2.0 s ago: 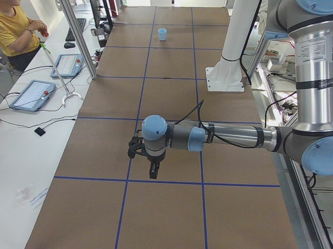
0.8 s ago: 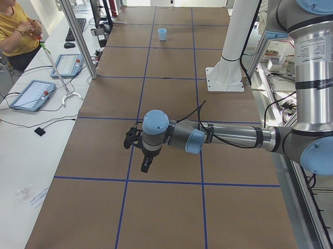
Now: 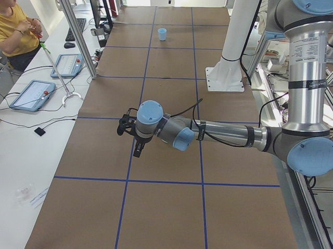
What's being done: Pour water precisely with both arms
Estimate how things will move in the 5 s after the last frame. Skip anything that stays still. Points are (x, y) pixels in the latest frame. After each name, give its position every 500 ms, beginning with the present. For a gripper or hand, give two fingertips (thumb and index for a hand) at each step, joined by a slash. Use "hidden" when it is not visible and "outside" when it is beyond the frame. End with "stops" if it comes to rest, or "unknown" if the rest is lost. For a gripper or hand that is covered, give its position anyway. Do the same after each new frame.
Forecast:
light green bowl: hidden hidden hidden (167, 135) (167, 133) (165, 122) (162, 107) (161, 84) (162, 74) (164, 73) (165, 73)
human hand on the left: (29, 22)/(32, 25) (28, 20)/(31, 23) (27, 18)/(31, 20) (27, 17)/(30, 18) (27, 18)/(31, 19) (29, 17)/(33, 19) (32, 15)/(36, 17) (35, 15)/(39, 18) stops
human hand on the right: (35, 29)/(38, 33) (33, 19)/(36, 21) (30, 10)/(33, 10) (28, 3)/(31, 1) (27, 2)/(30, 1) (31, 7)/(34, 7) (37, 15)/(41, 18) (40, 19)/(44, 23) stops
robot's left gripper: (138, 153)/(144, 136) (145, 143)/(150, 128) (156, 143)/(160, 130) (163, 144)/(166, 133) (165, 140)/(165, 139) (167, 130)/(167, 129) (161, 112)/(161, 112) (159, 88)/(160, 88) (162, 75)/(162, 75) (163, 77)/(164, 77) (163, 79)/(163, 77)

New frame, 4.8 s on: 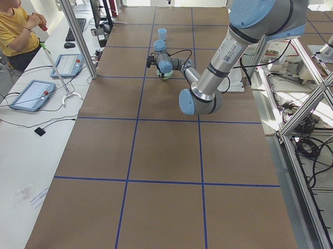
human hand on the left: (36, 16)/(40, 19) (35, 16)/(39, 19) (35, 16)/(39, 19) (36, 18)/(40, 22) (38, 25)/(41, 28) (39, 33)/(42, 36) (40, 42)/(43, 45) (22, 56)/(24, 59) (10, 60)/(12, 63) (9, 60)/(10, 64) (16, 59)/(18, 63)
human hand on the right: (40, 21)/(44, 24) (40, 20)/(43, 24) (39, 20)/(43, 24) (39, 23)/(42, 27) (44, 21)/(48, 23) (53, 16)/(56, 17) (61, 12)/(64, 11) (48, 29)/(51, 30) (40, 34)/(43, 36) (40, 35)/(42, 37) (41, 37)/(44, 40)
robot's left gripper: (163, 78)/(163, 78) (161, 78)/(162, 73) (157, 75)/(159, 65) (149, 93)/(155, 83) (133, 136)/(144, 123) (133, 159)/(145, 144) (137, 166)/(148, 150) stops
robot's right gripper: (170, 7)/(167, 3) (169, 6)/(167, 3) (169, 6)/(167, 3) (167, 7)/(166, 4) (168, 11)/(168, 8) (168, 19)/(170, 15) (166, 24)/(171, 19) (165, 29)/(171, 24) (162, 36)/(168, 31) (164, 38)/(170, 33) (164, 40)/(170, 35)

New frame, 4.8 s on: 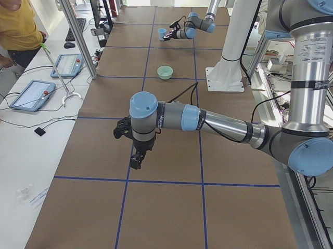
light blue cup: (162, 34) (162, 34) (162, 34) (162, 34) (161, 34) (161, 33) (159, 31) (157, 30) (154, 29) (153, 29) (155, 34)
human hand on the left: (11, 61)/(13, 64) (21, 58)/(23, 61) (31, 55)/(33, 59) (32, 56)/(34, 59) (33, 57)/(34, 60) (33, 58)/(34, 61) (33, 58)/(34, 61) outside outside outside outside
human hand on the right: (42, 36)/(44, 39) (40, 39)/(43, 41) (38, 41)/(41, 44) (38, 42)/(42, 45) (39, 43)/(42, 46) (40, 41)/(43, 44) (41, 41)/(43, 44) (35, 31)/(37, 32) (28, 18)/(28, 15) (23, 9)/(22, 4) (23, 9)/(22, 4)
robot's left gripper: (139, 167)/(149, 151) (139, 167)/(149, 150) (138, 167)/(149, 150) (138, 167)/(149, 150) (138, 167)/(149, 150) (138, 166)/(149, 150) (138, 166)/(149, 150) (139, 171)/(149, 154) (141, 177)/(148, 158) (144, 185)/(150, 165) (145, 185)/(150, 165)
robot's right gripper: (164, 40)/(170, 34) (163, 39)/(169, 34) (161, 37)/(168, 32) (159, 39)/(165, 34) (158, 38)/(165, 33) (158, 38)/(164, 33) (157, 35)/(162, 32) (154, 32)/(159, 28) (151, 32)/(156, 28) (149, 34)/(152, 30) (150, 37)/(151, 32)

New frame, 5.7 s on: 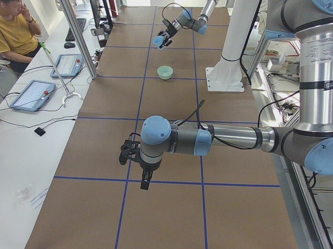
light blue cup: (159, 42) (164, 49) (167, 54) (167, 58) stops
robot's right gripper: (160, 50)/(156, 45) (168, 58)/(162, 54) (170, 64)/(165, 60) stops

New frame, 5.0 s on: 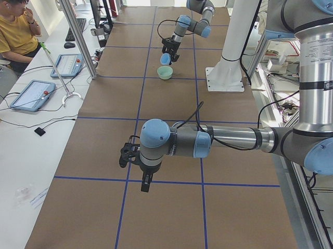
light blue cup: (165, 59) (161, 55) (155, 50) (150, 44) (148, 37) (150, 29) (154, 26) (155, 27) stops
robot's right gripper: (170, 67)/(164, 62) (164, 63)/(159, 58) (157, 58)/(155, 54) (148, 50)/(149, 46) (145, 42)/(147, 39) (147, 34)/(150, 31) (151, 30)/(155, 27) (153, 31)/(157, 27) stops

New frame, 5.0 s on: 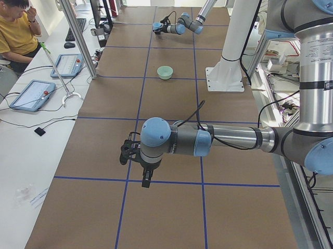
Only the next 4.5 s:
human hand on the right: (27, 13)/(27, 8) (27, 13)/(26, 8) (26, 13)/(26, 8) (25, 13)/(24, 10) (24, 15)/(23, 13) (24, 17)/(22, 14) (25, 18)/(23, 15) (26, 19)/(24, 15) (28, 18)/(26, 14) (30, 17)/(28, 13)
robot's left gripper: (146, 183)/(150, 163) (146, 183)/(150, 163) (146, 182)/(150, 162) (146, 183)/(150, 162) (146, 183)/(150, 162) (146, 183)/(150, 163) (146, 183)/(150, 163) (145, 179)/(149, 159) (137, 160)/(142, 141) (135, 136)/(140, 119)
robot's right gripper: (154, 33)/(159, 27) (156, 32)/(161, 27) (157, 34)/(162, 29) (161, 34)/(165, 28) (163, 34)/(167, 29) (163, 35)/(167, 31) (160, 41)/(164, 36) (151, 36)/(155, 30) (146, 23)/(148, 17) (147, 13)/(147, 7)

